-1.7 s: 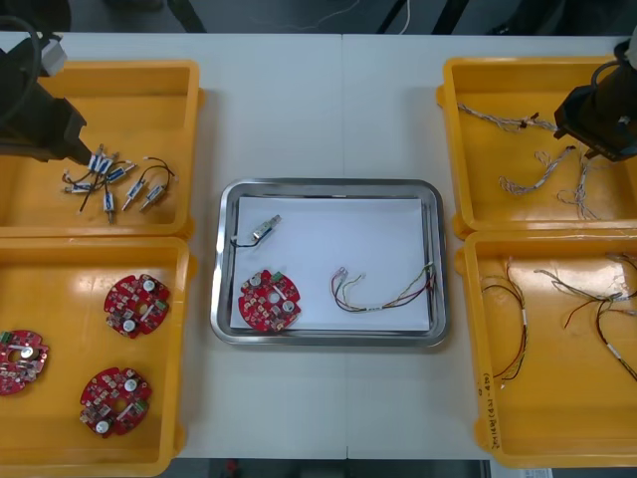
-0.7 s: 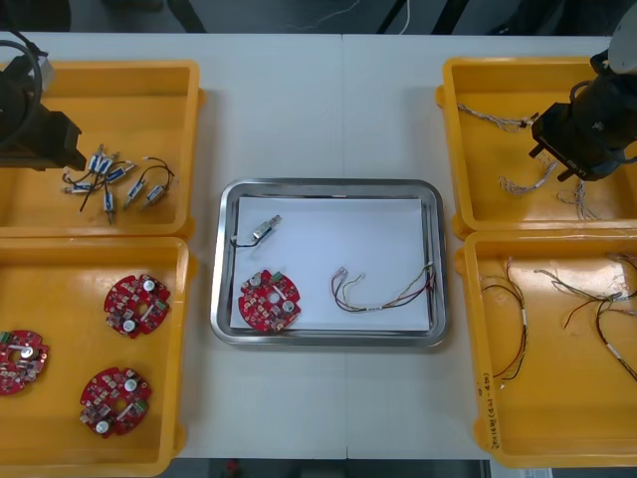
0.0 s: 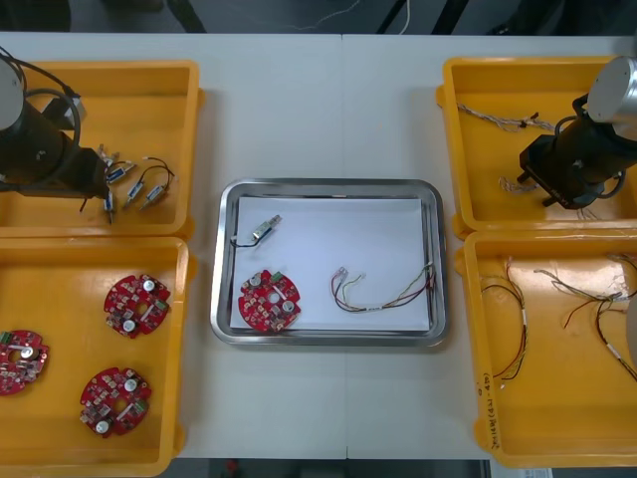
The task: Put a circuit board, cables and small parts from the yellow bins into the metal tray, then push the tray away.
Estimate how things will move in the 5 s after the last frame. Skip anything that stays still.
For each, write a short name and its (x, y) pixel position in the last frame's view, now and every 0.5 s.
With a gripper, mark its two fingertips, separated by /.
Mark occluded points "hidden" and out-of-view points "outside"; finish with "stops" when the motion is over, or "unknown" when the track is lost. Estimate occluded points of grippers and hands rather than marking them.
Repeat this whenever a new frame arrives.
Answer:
white twisted cable: (540, 173) (540, 173) (540, 173) (545, 171) (558, 167) (570, 162) (578, 138) (563, 104) (527, 99) (483, 138) (442, 187)
small solenoid with black lead: (108, 202) (108, 202) (108, 202) (108, 202) hidden hidden hidden hidden (85, 170) (73, 143) (67, 129)
robot's left gripper: (106, 196)/(75, 195) (122, 205)/(93, 204) (128, 208)/(100, 208) (132, 211)/(104, 211) (129, 219)/(101, 219) (114, 222)/(107, 222) (116, 221)/(109, 221) (100, 211)/(92, 211) (88, 194)/(80, 193) (75, 165)/(67, 164) (66, 152)/(57, 150)
robot's right gripper: (521, 184)/(542, 204) (521, 178)/(541, 199) (525, 180)/(545, 201) (533, 187)/(534, 188) (534, 192)/(534, 193) (553, 183)/(554, 184) (590, 141)/(591, 141) (574, 103)/(575, 103) (533, 90)/(534, 91) (485, 132)/(486, 132) (438, 183)/(439, 182)

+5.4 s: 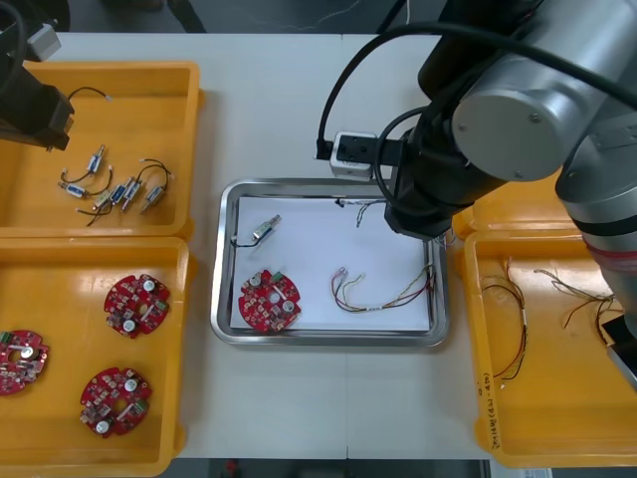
white twisted cable: (398, 216) (370, 225) stops
small solenoid with black lead: (65, 122) (65, 122) (118, 170) (118, 169) (117, 168) (117, 168) (117, 168) (117, 168) (117, 168) hidden hidden
robot's left gripper: (63, 147)/(54, 145) (63, 147)/(54, 145) (75, 149)/(41, 143) (75, 149)/(41, 143) (82, 148)/(48, 142) (109, 152)/(78, 145) (122, 165)/(93, 159) (144, 176)/(116, 168) (163, 182)/(137, 174) (169, 196)/(144, 189) (173, 198)/(148, 192)
robot's right gripper: (396, 206)/(396, 205) (372, 215)/(372, 214) (366, 218)/(366, 217) (375, 220)/(375, 219) (374, 219)/(374, 219) (371, 236)/(374, 207) (379, 240)/(382, 209) (400, 237)/(402, 203) (424, 198)/(435, 163) (488, 176)/(513, 149) (529, 202)/(564, 190)

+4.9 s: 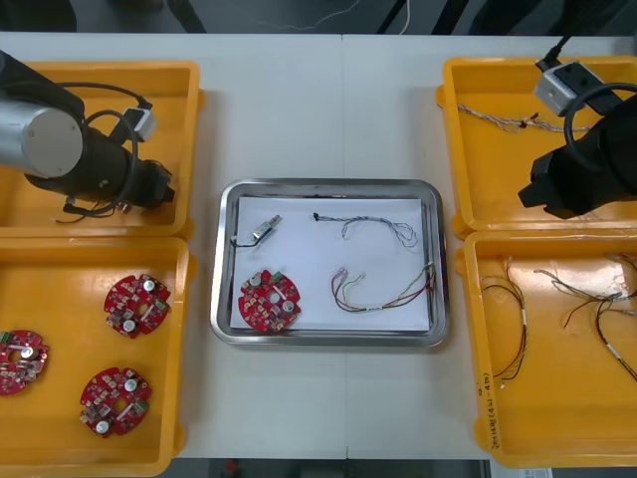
small solenoid with black lead: hidden hidden hidden hidden (128, 198) (113, 188) (123, 178) (161, 175) (202, 178) hidden hidden
robot's left gripper: (173, 197)/(147, 192) (180, 202)/(156, 194) (172, 199)/(164, 197) (156, 192)/(147, 190) (136, 191)/(127, 189) (124, 177)/(115, 174) (132, 167)/(121, 164) (178, 164)/(167, 161) (242, 178)/(231, 176) (283, 204)/(272, 202) (301, 224)/(291, 223)
robot's right gripper: (522, 200)/(555, 184) (574, 208)/(613, 207) (620, 237)/outside (613, 256)/outside (603, 268)/outside (600, 271)/outside stops

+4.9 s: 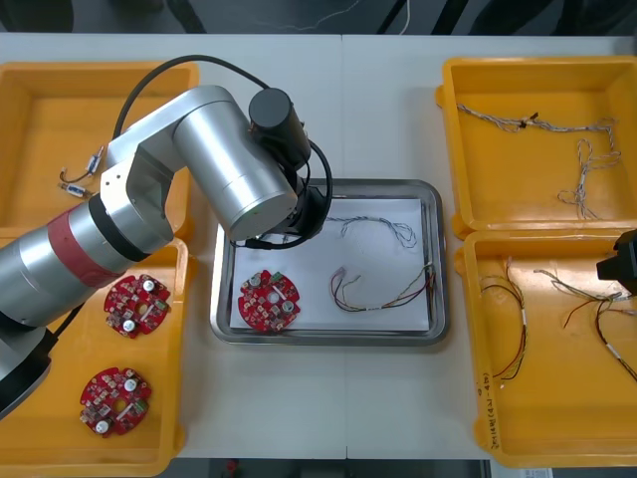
robot's left gripper: (301, 222)/(290, 221) (298, 230)/(288, 229) (310, 234)/(280, 229) (309, 225)/(279, 221) (275, 190)/(241, 192) (191, 156)/(154, 161) (116, 160)/(78, 161) (74, 177)/(36, 175) (41, 211)/(2, 212) (22, 248)/outside (19, 259)/outside
robot's right gripper: (599, 272)/outside (599, 274)/outside (599, 274)/outside (599, 274)/outside (599, 274)/outside (599, 274)/outside (593, 278)/(633, 277) (573, 279)/(610, 274) (489, 285)/(519, 267) (440, 301)/(463, 274) (387, 318)/(397, 282)

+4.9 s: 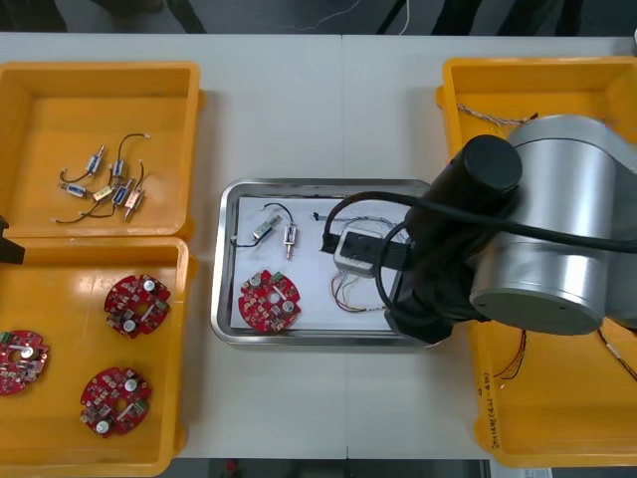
white twisted cable: (366, 228) (366, 228) (366, 228) (366, 228) (366, 228) (366, 228) (366, 228) (366, 228) (367, 226) (367, 222) (363, 208)
small solenoid with black lead: (290, 234) (290, 234) (290, 234) (290, 234) (290, 234) (290, 234) (290, 234) (290, 234) (290, 232) (291, 228) (287, 217)
metal tray lined with paper: (329, 262) (329, 262) (329, 262) (329, 262) (329, 262) (329, 262) (329, 262) (329, 262) (329, 260) (329, 256) (327, 241)
robot's right gripper: (398, 315)/(409, 279) (348, 327)/(351, 290) (334, 355)/(332, 319) (331, 358)/(330, 323) (328, 362)/(327, 328) (329, 364)/(329, 330) (330, 363)/(330, 329) (327, 358)/(327, 325) (328, 344)/(329, 334) (328, 337)/(328, 328) (326, 322)/(325, 313)

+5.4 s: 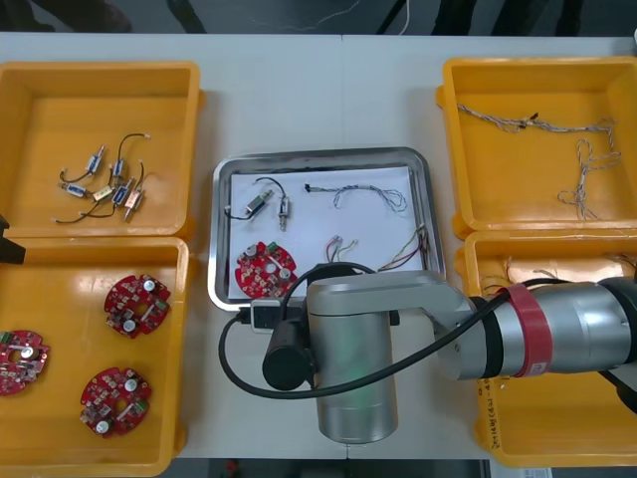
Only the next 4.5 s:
white twisted cable: (358, 195) (360, 166) (357, 142) (359, 122) (360, 103) (361, 91) (360, 87) stops
small solenoid with black lead: (284, 206) (288, 176) (286, 151) (288, 130) (291, 108) (294, 95) stops
metal tray lined with paper: (324, 227) (327, 195) (324, 168) (326, 147) (327, 125) (326, 112) stops
robot's right gripper: (327, 303)/(327, 295) (329, 270)/(329, 262) (326, 238)/(326, 231) (322, 213)/(322, 206) (326, 187)/(326, 180) (326, 171)/(326, 165) (323, 170)/(324, 160) (323, 182)/(324, 152) (315, 207)/(320, 174) (335, 228)/(346, 190)

